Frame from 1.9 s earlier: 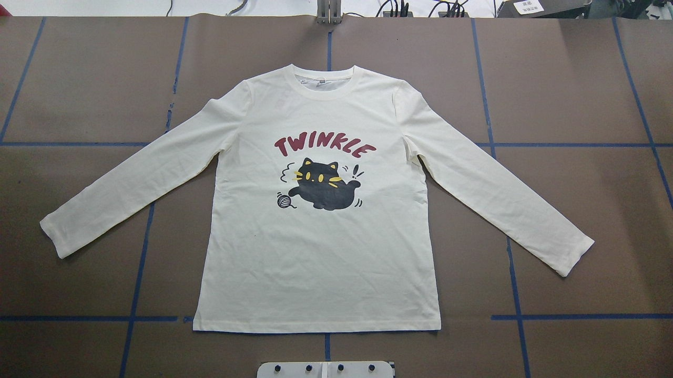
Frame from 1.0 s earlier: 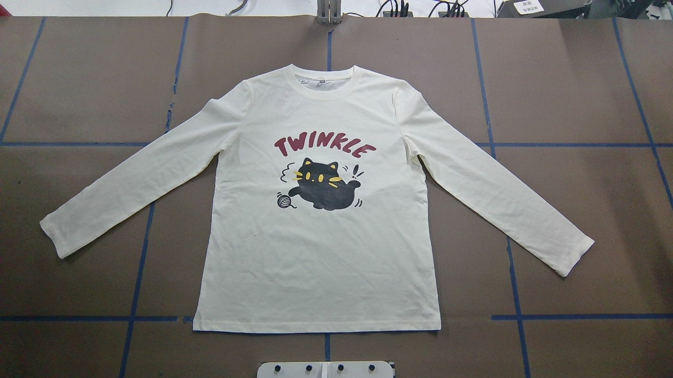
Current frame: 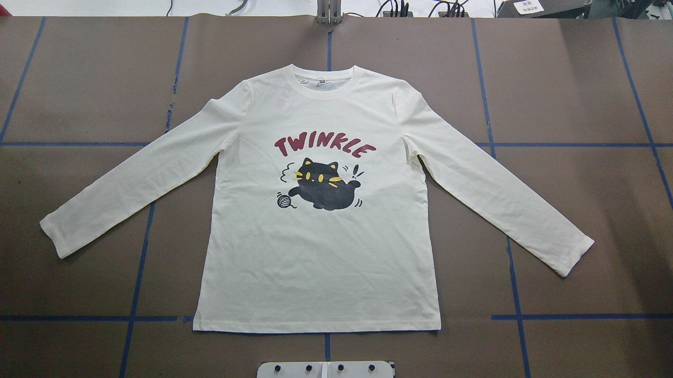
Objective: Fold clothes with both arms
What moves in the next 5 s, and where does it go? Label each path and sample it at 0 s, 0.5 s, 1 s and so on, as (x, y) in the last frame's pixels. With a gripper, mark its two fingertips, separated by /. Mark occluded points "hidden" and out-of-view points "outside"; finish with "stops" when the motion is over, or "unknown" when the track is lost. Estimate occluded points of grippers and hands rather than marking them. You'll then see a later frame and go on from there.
cream long-sleeve cat shirt: (319, 202) (319, 202) (319, 202) (319, 202) (319, 202) (319, 202) (317, 201) (316, 201) (309, 199) (303, 196) (296, 193)
robot's right gripper: outside (601, 177)/(632, 178) (592, 216)/(617, 216) (574, 230)/(597, 229) (575, 236)/(597, 236) (578, 239)/(596, 239) (581, 238)/(582, 238) (566, 223)/(566, 223) (506, 151)/(507, 151) (419, 65)/(420, 65) (293, 36)/(294, 36)

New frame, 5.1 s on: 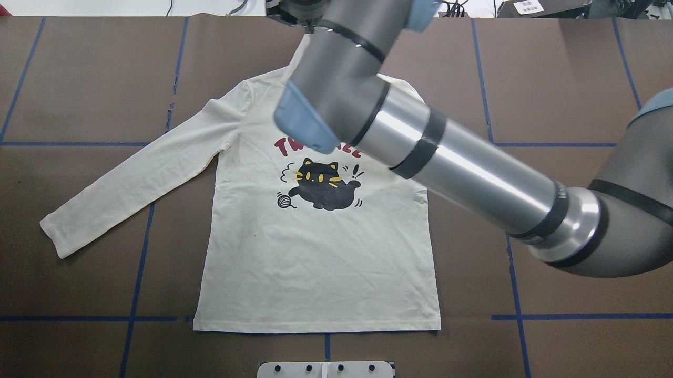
robot's left gripper: outside outside outside outside outside outside/(23, 144) (31, 199)/(61, 222) (54, 240)/(79, 266) (59, 246)/(79, 267) (59, 247)/(73, 261) (68, 231)/(68, 232)
robot's right gripper: (280, 45)/(280, 45) (227, 91)/(228, 91) (186, 83)/(216, 83) (208, 32)/(256, 36) outside (471, 6)/outside (538, 34)/(579, 25) (550, 44)/(591, 35) stops

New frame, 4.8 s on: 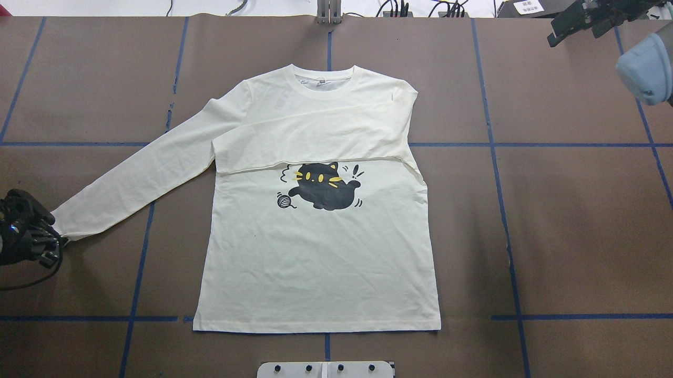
cream long-sleeve cat shirt: (294, 203) (302, 202) (309, 201) (315, 200) stops
robot's left gripper: (63, 238)/(67, 242) (84, 201)/(85, 202) (149, 119)/(150, 120) (220, 40)/(221, 41) (310, 43)/(311, 43) (354, 101)/(355, 101) (387, 115)/(396, 119) (359, 82)/(393, 96) (287, 52)/(322, 67) (211, 99)/(248, 113) (198, 205)/(236, 210)
robot's right gripper: (551, 43)/(592, 34) (552, 43)/(593, 34) (555, 43)/(597, 35) (562, 40)/(604, 32) (567, 37)/(610, 30) (569, 37)/(612, 30) (569, 37)/(612, 31) (562, 37)/(605, 30) (513, 44)/(557, 43) (460, 108)/(505, 115) (434, 211)/(480, 223)

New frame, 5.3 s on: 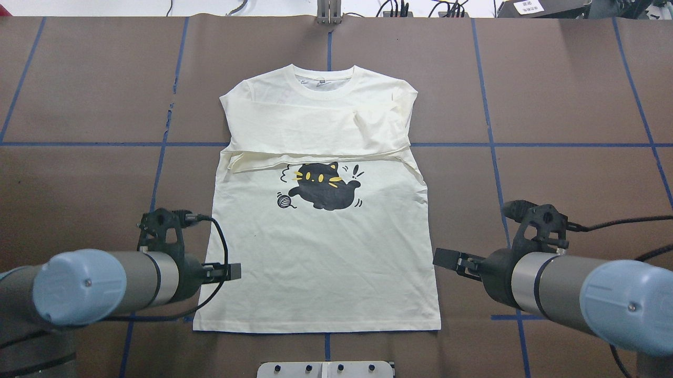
robot's left gripper: (206, 268)/(238, 267) (195, 314)/(220, 312) (189, 319)/(214, 316) (191, 321)/(213, 319) (199, 321)/(206, 320) (204, 320)/(205, 320) (210, 319)/(211, 319) stops
robot's right gripper: (436, 255)/(479, 268) (441, 277)/(483, 290) (440, 277)/(483, 290) (440, 277)/(483, 290) (440, 277)/(483, 289) (440, 279)/(481, 292) (439, 302)/(472, 314) (420, 309)/(450, 319) (422, 310)/(447, 318) (433, 313)/(436, 314) (436, 310)/(436, 310)

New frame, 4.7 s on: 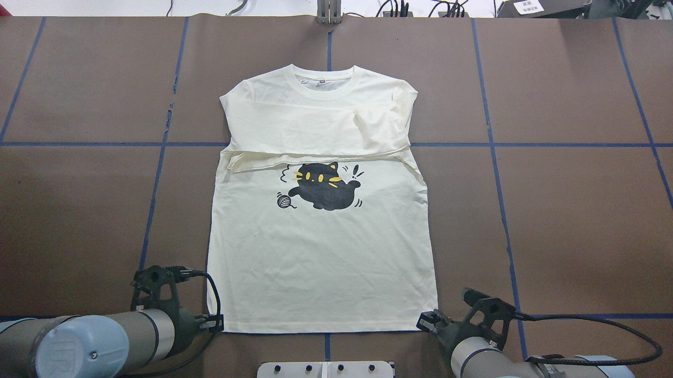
cream long-sleeve cat shirt: (319, 202) (319, 202) (319, 202) (319, 202) (319, 202) (319, 209) (320, 231) (321, 253) (313, 215) (309, 190) (310, 188)
robot's left gripper: (212, 318)/(213, 318) (212, 317)/(213, 317) (212, 318)/(213, 318) (211, 318)/(212, 318) (211, 318)/(212, 318) (213, 318)/(214, 318) (207, 331)/(208, 331) (179, 335)/(180, 335) (165, 235)/(166, 235) (178, 159)/(179, 159) (201, 148)/(202, 148)
robot's right gripper: (435, 313)/(435, 313) (437, 310)/(437, 310) (433, 312)/(456, 319) (433, 319)/(454, 326) (432, 323)/(443, 327) (436, 322)/(436, 322) (446, 312)/(446, 312) (481, 321)/(481, 321) (449, 238)/(449, 238) (426, 131)/(426, 131) (393, 108)/(393, 108)

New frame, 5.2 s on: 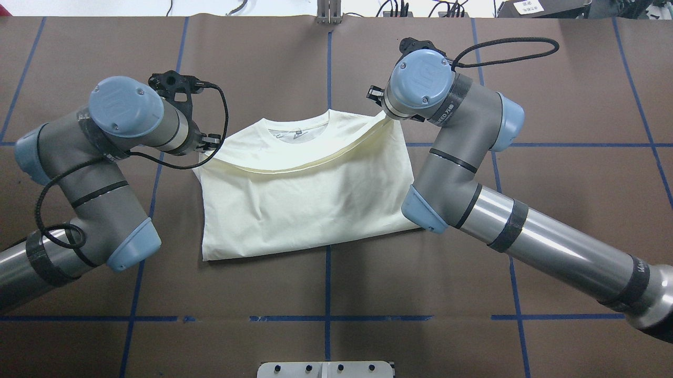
cream long-sleeve cat shirt: (310, 188) (310, 187) (310, 187) (310, 187) (310, 187) (310, 187) (300, 183) (268, 170) (258, 158) (249, 146) (241, 135)
robot's left gripper: (202, 148)/(203, 148) (201, 146)/(204, 146) (171, 158)/(208, 164) (186, 220)/(221, 222) (196, 245)/(225, 246) (208, 250)/(217, 251) (195, 231)/(195, 231) (153, 127)/(154, 127) (185, 57)/(186, 57) (162, 29)/(185, 37) (134, 21)/(169, 34)
robot's right gripper: (392, 110)/(392, 110) (392, 116)/(398, 118) (388, 98)/(421, 106) (391, 96)/(429, 105) (392, 96)/(430, 105) (393, 97)/(431, 106) (393, 97)/(431, 106) (393, 96)/(431, 105) (391, 94)/(429, 103) (371, 93)/(409, 106) (316, 106)/(346, 119)

